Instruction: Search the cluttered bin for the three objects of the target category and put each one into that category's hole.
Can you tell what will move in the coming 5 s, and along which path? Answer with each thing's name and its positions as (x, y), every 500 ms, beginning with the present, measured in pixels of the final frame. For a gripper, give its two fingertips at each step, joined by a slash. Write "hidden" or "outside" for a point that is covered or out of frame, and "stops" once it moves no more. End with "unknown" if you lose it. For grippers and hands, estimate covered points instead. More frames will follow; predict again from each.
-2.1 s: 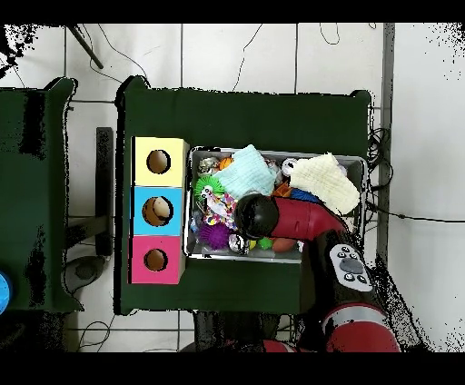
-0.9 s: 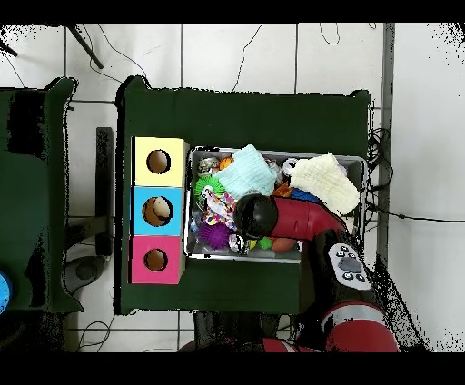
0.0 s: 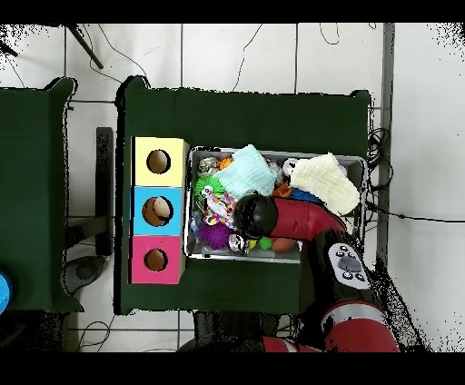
gripper: (249, 209)/(263, 209) (248, 207)/(262, 207) (246, 207)/(259, 207) (246, 206)/(260, 206) (247, 206)/(260, 206) (248, 206)/(259, 206) (249, 205)/(259, 205) (250, 205)/(258, 205) (252, 205)/(255, 205) stops

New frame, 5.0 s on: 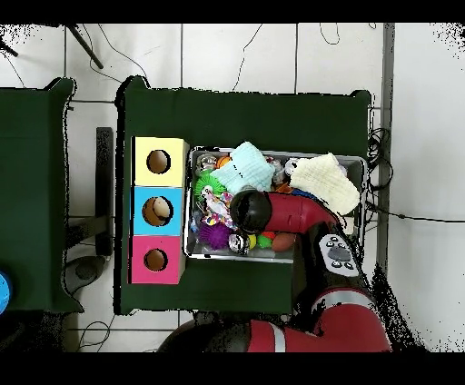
gripper: (254, 205)/(254, 205) (254, 205)/(254, 205) (255, 205)/(255, 205) (256, 203)/(256, 203) (256, 204)/(256, 204) (257, 207)/(257, 207) (256, 209)/(256, 209) (255, 212)/(255, 212) (254, 217)/(254, 217) (252, 222)/(252, 222) (250, 223)/(254, 223)

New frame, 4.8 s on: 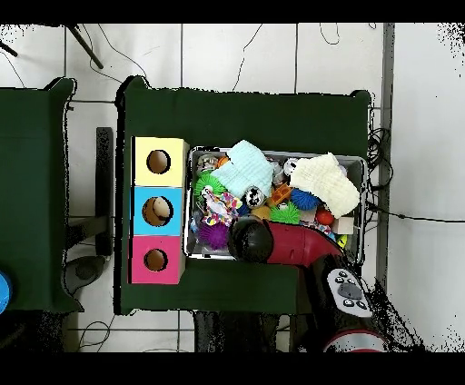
gripper: (252, 223)/(252, 223) (245, 223)/(259, 223) (245, 223)/(259, 223) (245, 223)/(259, 223) (242, 220)/(256, 219) (243, 212)/(257, 211) (246, 208)/(260, 208) (248, 206)/(262, 206) (250, 205)/(264, 205) (252, 198)/(266, 198) (251, 193)/(264, 193)

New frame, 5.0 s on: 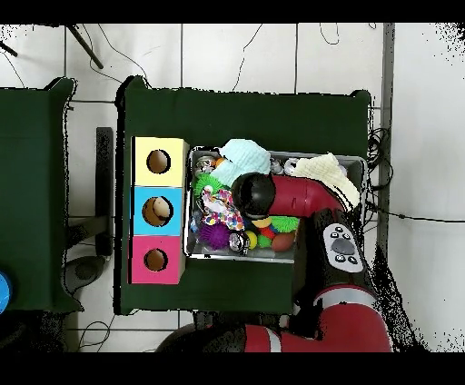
gripper: (251, 193)/(264, 193) (253, 190)/(257, 190) (255, 189)/(255, 189) (255, 189)/(255, 189) (256, 189)/(256, 189) (254, 193)/(254, 193) (252, 198)/(253, 198) (245, 203)/(259, 203) (245, 202)/(259, 201) (245, 205)/(258, 204) (247, 199)/(261, 198)

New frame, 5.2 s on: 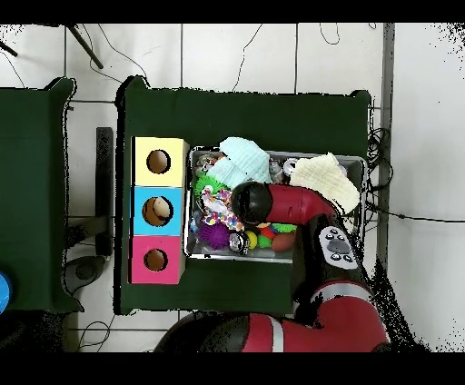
gripper: (248, 197)/(261, 196) (249, 195)/(262, 195) (256, 194)/(256, 194) (256, 194)/(256, 194) (256, 194)/(256, 194) (257, 194)/(257, 194) (257, 197)/(257, 197) (261, 203)/(261, 203) (262, 207)/(262, 207) (260, 212)/(260, 212) (258, 214)/(258, 214)

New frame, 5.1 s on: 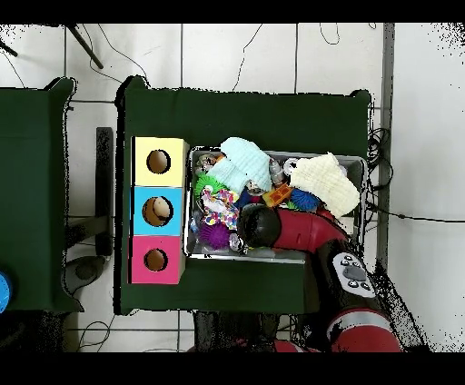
gripper: (258, 214)/(258, 214) (259, 212)/(259, 212) (259, 212)/(260, 212) (253, 212)/(266, 212) (252, 212)/(266, 212) (249, 207)/(263, 207) (248, 198)/(261, 198) (249, 194)/(262, 194) stops

